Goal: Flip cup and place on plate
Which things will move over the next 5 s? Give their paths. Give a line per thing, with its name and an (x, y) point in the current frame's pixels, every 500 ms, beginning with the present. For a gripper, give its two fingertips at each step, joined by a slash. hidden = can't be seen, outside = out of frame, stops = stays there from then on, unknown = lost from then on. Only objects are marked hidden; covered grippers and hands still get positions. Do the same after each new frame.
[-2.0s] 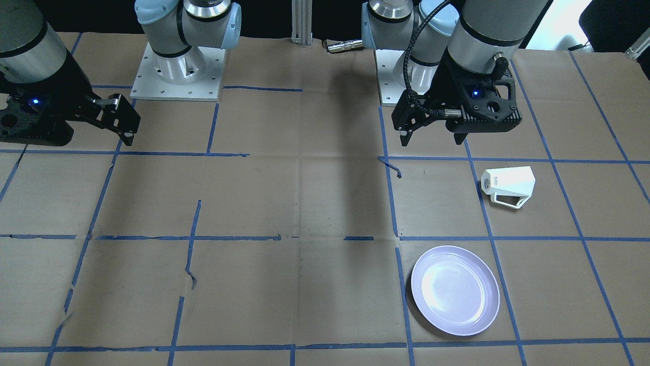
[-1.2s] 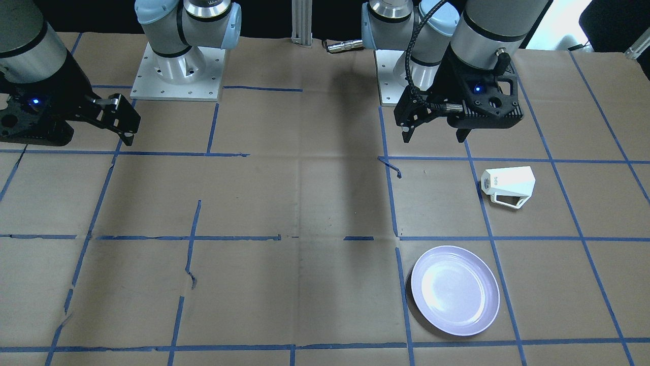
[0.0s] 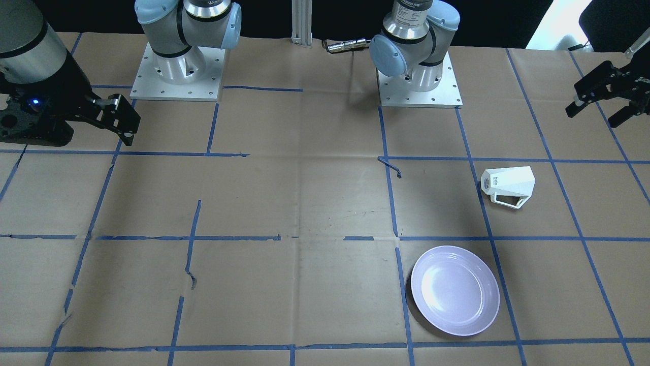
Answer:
white faceted cup: (509, 185) (509, 185) (509, 185) (509, 185) (509, 185) (509, 185) (509, 185) (510, 185) (512, 185) (515, 183) (535, 163)
robot's left gripper: (606, 125)/(566, 116) (608, 150)/(583, 135) (581, 179)/(570, 160) (551, 185)/(549, 163) (533, 184)/(537, 161) (526, 178)/(534, 155) (521, 184)/(531, 161) (519, 186)/(529, 166) (519, 179)/(523, 173) (526, 175)/(526, 174) (547, 156)/(547, 155)

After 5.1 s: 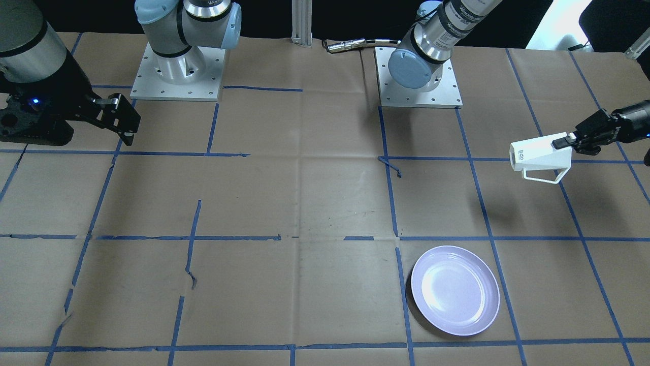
white faceted cup: (540, 158) (528, 180) (515, 203) (501, 227) (477, 258) (458, 277) (451, 276) stops
robot's left gripper: (552, 148)/(552, 147) (546, 146)/(546, 145) (519, 178)/(518, 178) (485, 217)/(484, 217) (461, 254)/(460, 254) (446, 267)/(444, 266) (445, 270)/(437, 267) (469, 274)/(429, 259) (484, 221)/(436, 208) (479, 157)/(429, 154) (461, 143)/(410, 141)

